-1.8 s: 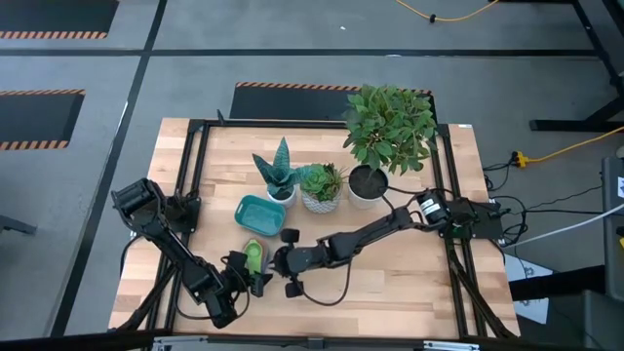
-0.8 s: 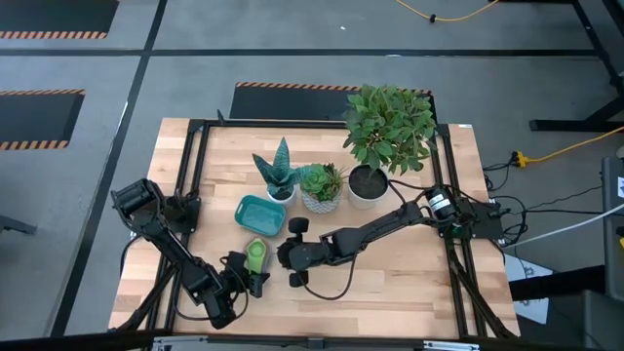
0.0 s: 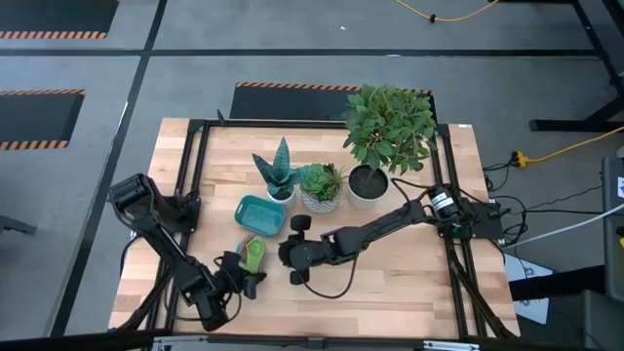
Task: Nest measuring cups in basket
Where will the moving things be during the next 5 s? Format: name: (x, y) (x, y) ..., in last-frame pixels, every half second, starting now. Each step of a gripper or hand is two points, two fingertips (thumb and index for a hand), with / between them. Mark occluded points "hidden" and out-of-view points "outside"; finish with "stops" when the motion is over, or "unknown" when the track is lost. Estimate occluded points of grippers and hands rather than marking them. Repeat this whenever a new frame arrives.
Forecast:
nested colorful measuring cups: (252, 253) (239, 234) (232, 219) (238, 215) (245, 217) (252, 219) (255, 221) (260, 225) (261, 228) stops
robot's left gripper: (266, 274)/(267, 274) (253, 255)/(255, 256) (243, 240)/(244, 240) (248, 235)/(248, 236) (258, 240)/(258, 240) (262, 240)/(263, 240) (263, 241)/(265, 241) (263, 242)/(265, 242) (262, 243)/(265, 244) (260, 245)/(264, 246) (256, 247)/(260, 248)

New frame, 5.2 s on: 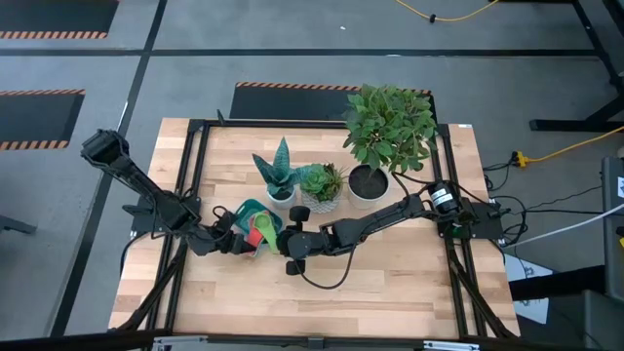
human hand: outside outside outside (94, 198)/(88, 212) (123, 124)/(118, 135) outside outside outside outside outside outside
robot's right gripper: (278, 238)/(278, 234) (279, 236)/(280, 233) (284, 235)/(284, 232) (280, 244)/(280, 240) (286, 227)/(286, 224) (283, 238)/(284, 235) (269, 253)/(269, 249) (276, 245)/(276, 242) (273, 252)/(273, 249) (264, 258)/(264, 254) (274, 249)/(274, 246)

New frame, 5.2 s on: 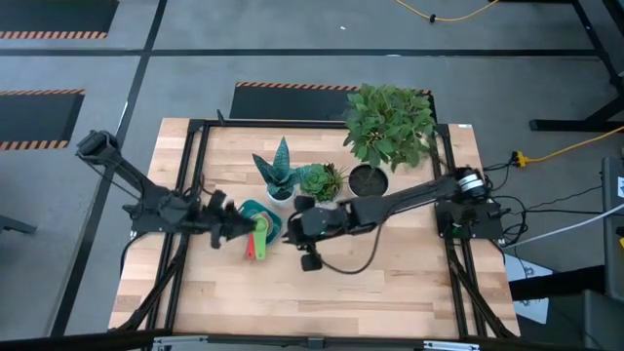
robot's left gripper: (256, 226)/(254, 231) (247, 174)/(250, 185) (230, 162)/(234, 173) (233, 161)/(237, 171) (223, 142)/(231, 150) (240, 161)/(244, 170) stops
robot's right gripper: (283, 243)/(283, 239) (318, 225)/(318, 221) (342, 217)/(342, 214) (359, 200)/(359, 196) (375, 190)/(374, 187) (383, 195)/(383, 192) (391, 202)/(390, 199) (395, 198)/(394, 195) (392, 189)/(391, 186) (392, 197)/(391, 194) (397, 195)/(396, 192)

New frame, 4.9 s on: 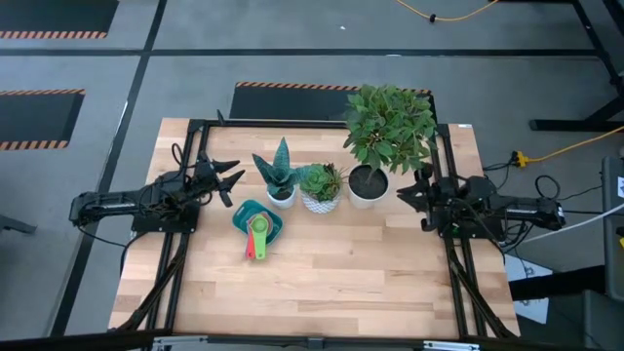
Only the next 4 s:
robot's left gripper: (240, 162)/(245, 170) (240, 162)/(245, 170) (245, 172)/(248, 182) (249, 187)/(249, 197) stops

